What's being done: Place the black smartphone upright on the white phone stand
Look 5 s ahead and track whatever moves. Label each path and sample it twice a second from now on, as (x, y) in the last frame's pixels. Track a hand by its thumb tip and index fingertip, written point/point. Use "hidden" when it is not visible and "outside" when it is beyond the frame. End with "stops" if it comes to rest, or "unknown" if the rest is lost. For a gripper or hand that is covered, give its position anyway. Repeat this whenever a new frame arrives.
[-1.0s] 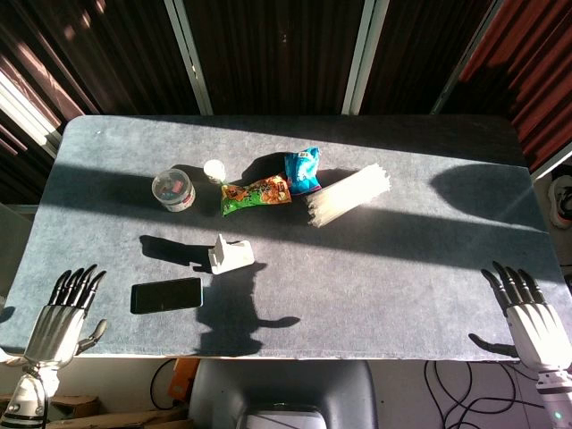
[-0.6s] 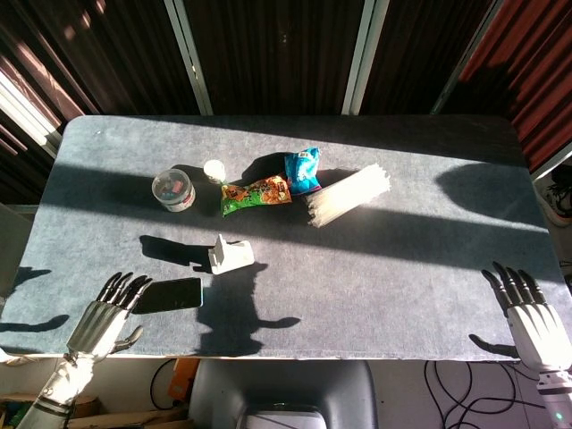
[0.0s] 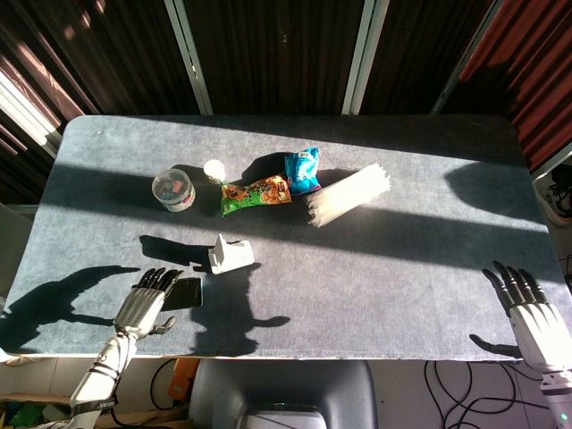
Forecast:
black smartphone: (166, 296) (166, 296) (166, 294) (164, 291) (162, 288) (162, 284) (173, 271) (192, 254) (208, 240) (213, 241) (218, 244)
left robot hand: (174, 318)/(182, 271) (175, 314)/(182, 272) (173, 311)/(179, 273) (172, 307)/(176, 271) (171, 304)/(173, 269) (169, 300)/(170, 265) (179, 286)/(168, 252) (199, 270)/(183, 237) (215, 254)/(206, 224) (221, 255)/(212, 225) (226, 257)/(217, 227)

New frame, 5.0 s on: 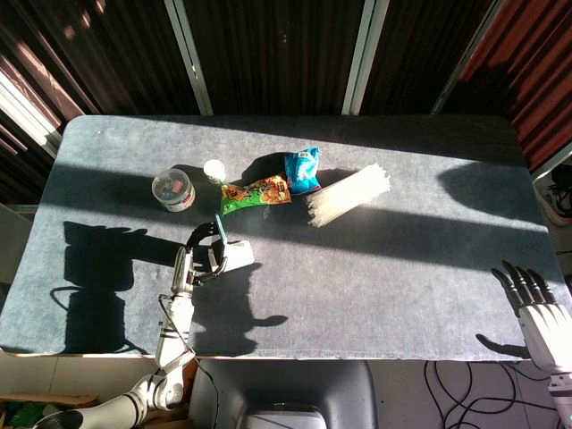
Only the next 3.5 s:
left robot hand: (226, 257)/(217, 227) (227, 258)/(220, 229) (226, 258)/(219, 230) (226, 259)/(220, 231) (228, 261)/(217, 229) (231, 264)/(208, 223) (208, 271)/(192, 223) (121, 293)/(122, 249)

